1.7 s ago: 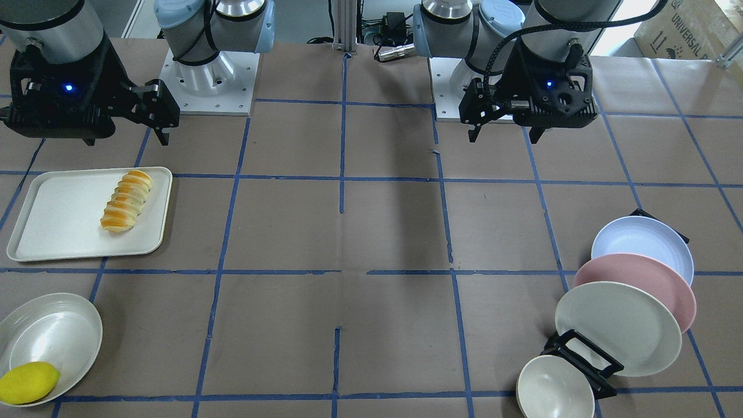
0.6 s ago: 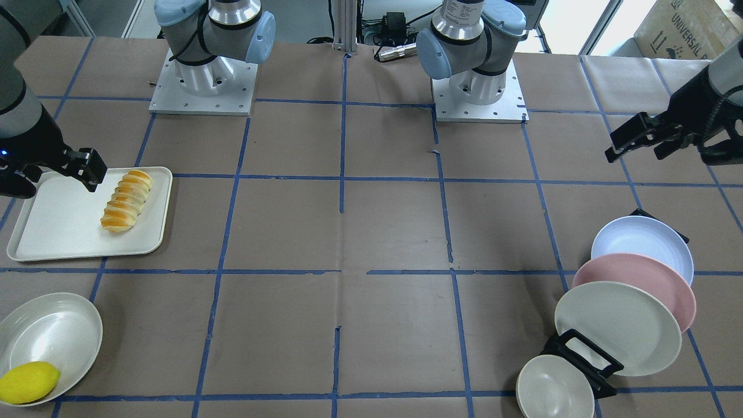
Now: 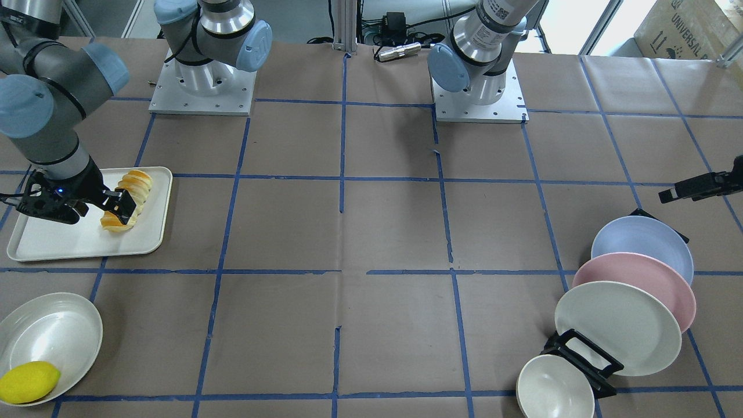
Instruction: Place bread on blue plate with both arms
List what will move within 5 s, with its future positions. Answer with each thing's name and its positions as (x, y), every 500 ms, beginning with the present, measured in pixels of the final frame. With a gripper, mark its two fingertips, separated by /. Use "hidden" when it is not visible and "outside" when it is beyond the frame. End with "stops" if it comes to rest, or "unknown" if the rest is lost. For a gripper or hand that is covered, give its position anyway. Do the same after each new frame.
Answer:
bread loaf: (127, 200) (127, 200) (123, 197) (113, 189) (102, 181) (51, 179) (68, 188) (131, 202) (168, 195) stops
blue plate: (642, 258) (642, 258) (642, 257) (641, 253) (641, 250) (651, 230) (635, 203) (592, 175) (499, 181) (436, 218) (373, 255)
robot's left gripper: (689, 198)/(660, 200) (701, 256)/(676, 258) (687, 275)/(663, 276) (672, 269)/(663, 269) (673, 261)/(669, 261) (685, 243)/(682, 243) (689, 215)/(686, 215) (637, 177)/(633, 177) (543, 185)/(539, 186) (453, 241)/(449, 241) (389, 268)/(384, 268)
robot's right gripper: (125, 220)/(87, 212) (137, 217)/(101, 210) (150, 206)/(117, 201) (143, 203)/(124, 200) (112, 186)/(105, 185) (46, 175)/(38, 174) (75, 190)/(65, 190) (146, 200)/(137, 200) (179, 193)/(170, 193) stops

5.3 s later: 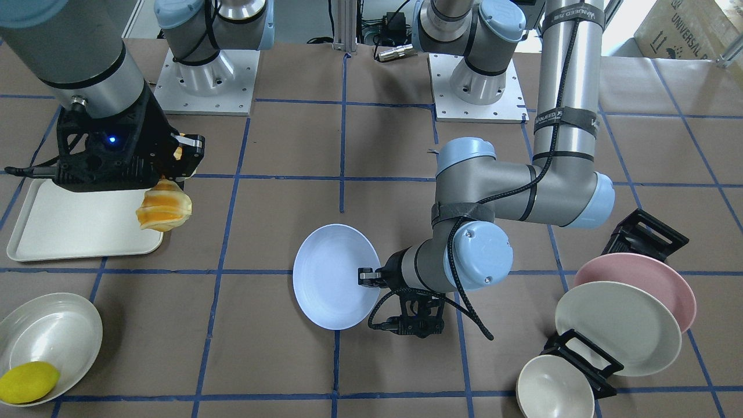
bread loaf: (171, 189) (179, 193) (187, 197) (259, 231) (315, 260) (328, 276) (340, 288) (349, 290) (358, 293) stops
blue plate: (337, 276) (336, 286) (334, 296) stops
robot's left gripper: (376, 280)/(371, 280) (380, 289)/(365, 289) (458, 252)/(410, 253) (511, 178)/(457, 180) (514, 153)/(460, 152) (515, 147)/(460, 145) stops
robot's right gripper: (180, 188)/(172, 188) (182, 187)/(174, 188) (199, 199)/(192, 199) (268, 234)/(262, 235) (324, 257)/(318, 259) (341, 275)/(336, 277) (342, 279)/(333, 282) (353, 271)/(320, 285) (356, 268)/(315, 285) (304, 253)/(253, 267) (194, 217)/(129, 218)

